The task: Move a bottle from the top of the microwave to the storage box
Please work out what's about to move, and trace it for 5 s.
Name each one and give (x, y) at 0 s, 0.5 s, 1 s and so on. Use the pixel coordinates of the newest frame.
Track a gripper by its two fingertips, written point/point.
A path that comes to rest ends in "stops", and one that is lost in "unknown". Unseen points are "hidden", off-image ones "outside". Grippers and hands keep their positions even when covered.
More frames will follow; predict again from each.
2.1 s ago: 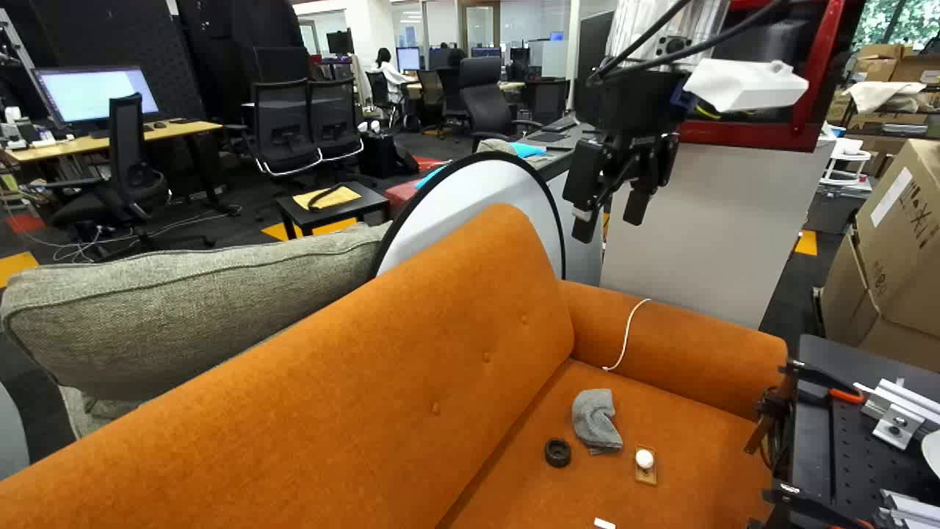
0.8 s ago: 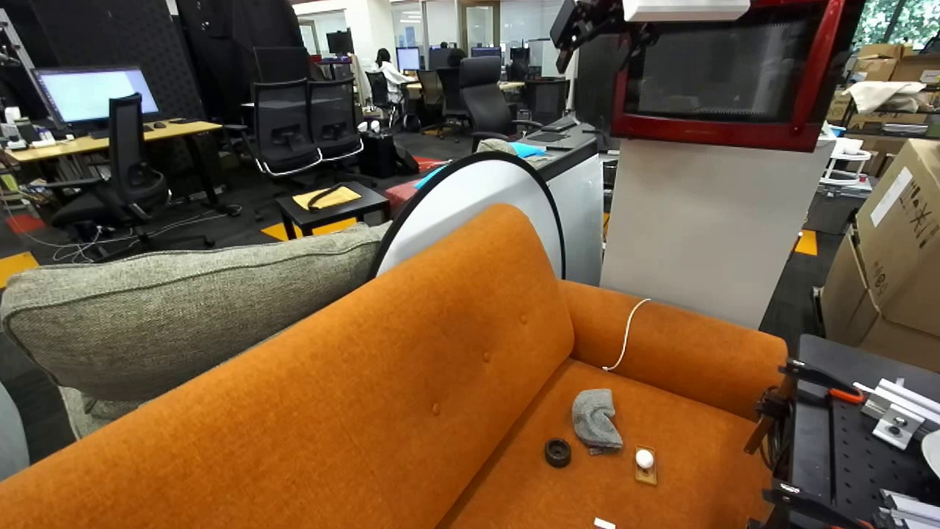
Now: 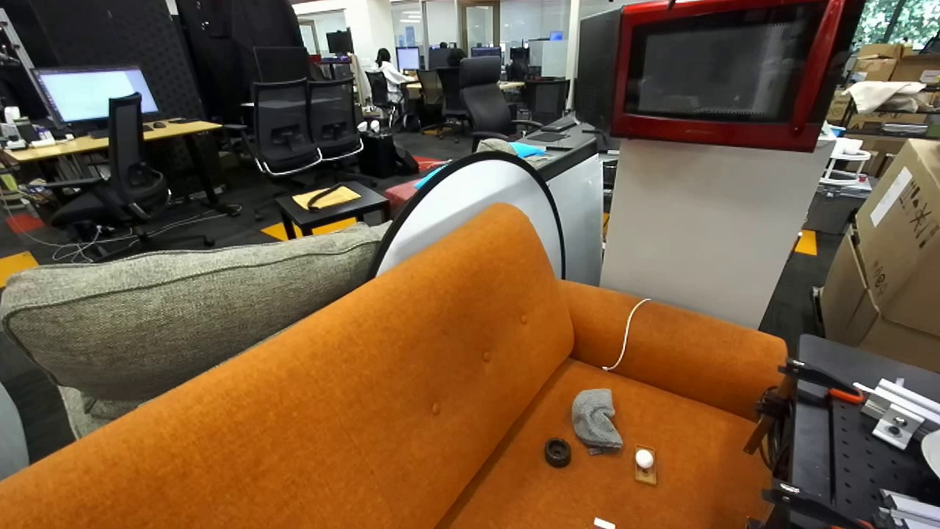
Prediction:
gripper: (665, 1)/outside (664, 2)/outside outside outside outside outside outside outside outside outside outside

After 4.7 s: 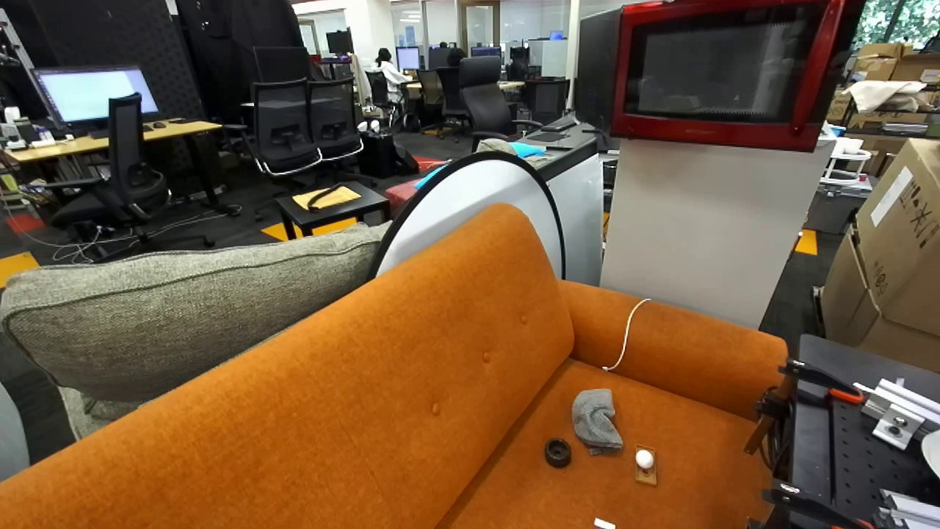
white plastic bottle: hidden hidden hidden hidden (562, 63) (565, 103) (568, 130) (566, 138) (558, 156) (550, 227) (542, 298)
gripper: outside outside outside outside (573, 41)/(546, 36) (575, 118)/(547, 118) (575, 125)/(546, 125) (575, 130)/(546, 130) (565, 154)/(536, 155) (545, 234)/(515, 238) (546, 299)/(515, 306)

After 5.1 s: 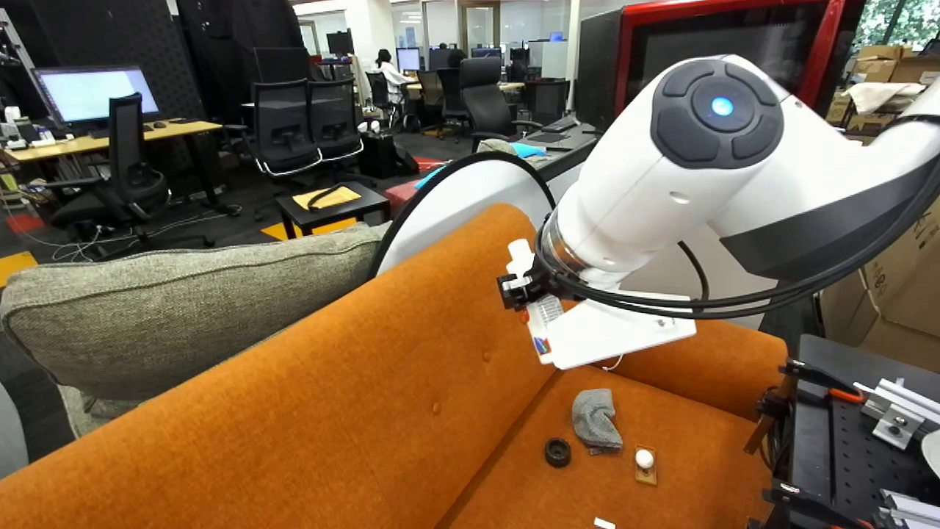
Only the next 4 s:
white plastic bottle: (540, 307) (536, 369) (532, 422) hidden hidden hidden hidden hidden hidden
gripper: (547, 299)/(516, 307) (547, 306)/(516, 314) (532, 420)/(499, 436) outside outside outside outside outside outside

